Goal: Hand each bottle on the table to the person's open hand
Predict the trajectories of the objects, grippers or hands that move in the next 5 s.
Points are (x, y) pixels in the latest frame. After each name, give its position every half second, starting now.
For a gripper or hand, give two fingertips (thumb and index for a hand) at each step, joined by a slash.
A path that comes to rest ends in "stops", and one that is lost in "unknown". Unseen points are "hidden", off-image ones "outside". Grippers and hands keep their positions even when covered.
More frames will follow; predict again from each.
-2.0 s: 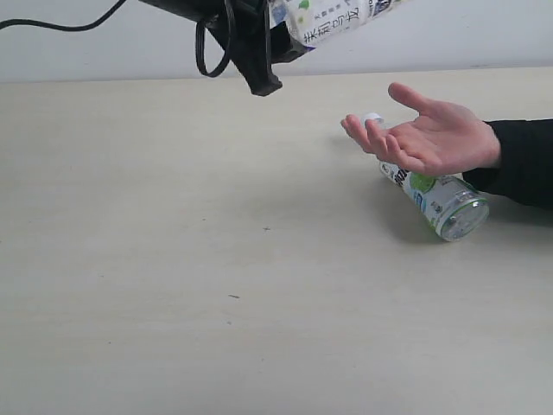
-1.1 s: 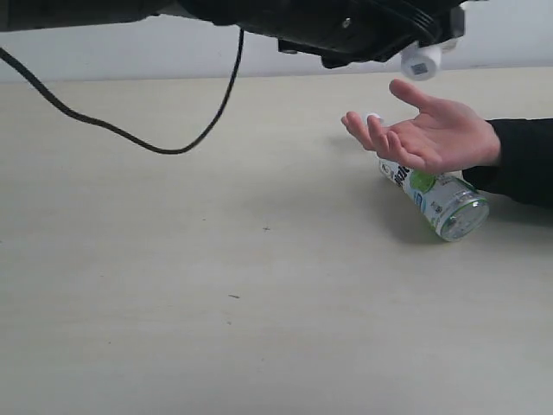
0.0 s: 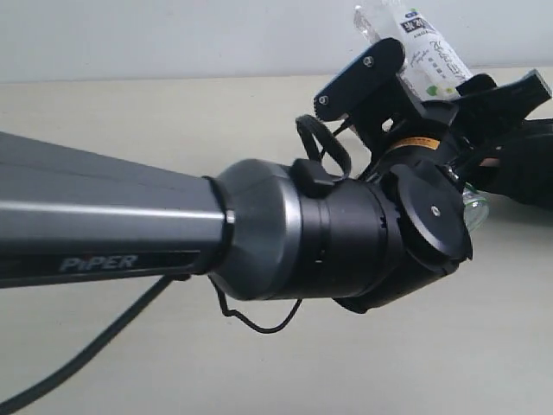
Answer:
clear bottle with white and blue label: (423, 66) (428, 99) (424, 97) (417, 99) hidden hidden hidden hidden hidden hidden hidden
person's hand: (393, 86)/(350, 114) (396, 82)/(347, 112) (425, 55)/(352, 98) (427, 51)/(355, 92) outside outside outside outside outside outside outside
robot's left gripper: (466, 141)/(536, 101) (472, 179)/(537, 149) (466, 176)/(530, 145) (461, 180)/(538, 143) (477, 138)/outside outside (462, 229)/(463, 230) (438, 354)/(439, 356) (326, 347)/(327, 348) outside outside

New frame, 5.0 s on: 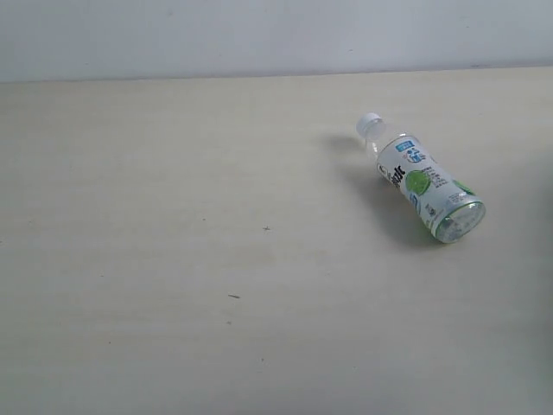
person's hand: outside outside outside (402, 41)/(358, 73) (382, 52)/(328, 108) (372, 65)/(323, 121) (368, 71)/(322, 117) (368, 71)/(322, 115) (367, 74)/(323, 116) stops
robot's right gripper: outside outside outside outside outside outside (447, 198)/(492, 192) (449, 222)/(505, 215) (438, 211)/(492, 206) (427, 218)/(479, 214) (430, 219)/(475, 216)

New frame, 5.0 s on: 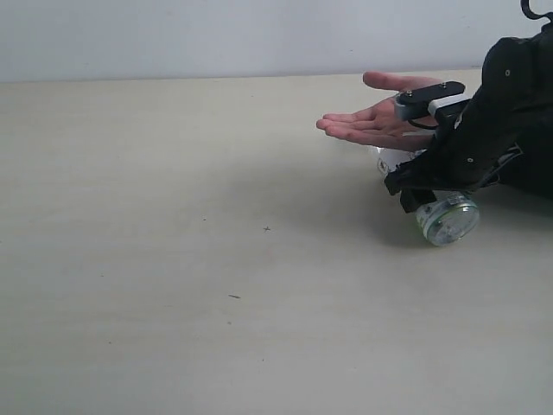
clear bottle with green lime label: (420, 183) (427, 170) (468, 205) (491, 211) (502, 204) (461, 145) (425, 98) (414, 104) (403, 111) (402, 105) (401, 103)
person's hand: (365, 77)/(324, 116) (366, 71)/(327, 112) (391, 26)/(348, 57) (388, 32)/(340, 68) (386, 39)/(334, 77) (390, 49)/(343, 82) (394, 55)/(350, 85) (397, 52)/(349, 84) (401, 48)/(348, 83) (401, 46)/(349, 81) (400, 46)/(349, 77)
robot's right gripper: (430, 219)/(475, 216) (437, 203)/(484, 199) (470, 226)/(523, 221) (511, 227)/outside (547, 255)/outside (522, 63)/outside (432, 140)/(480, 138) (420, 140)/(466, 140) (415, 144)/(464, 144) (412, 141)/(465, 142) (413, 120)/(467, 122)

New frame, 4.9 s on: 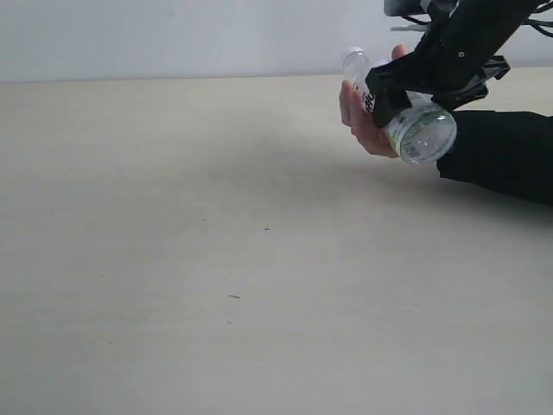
clear bottle with green lime label: (400, 107) (407, 86) hidden hidden hidden hidden hidden hidden hidden hidden hidden
person's hand: (399, 48)/(347, 82) (404, 41)/(356, 59) outside outside outside outside outside outside outside outside outside
robot's right gripper: (411, 133)/(465, 135) (440, 48)/(487, 51) outside outside outside outside outside outside outside stops

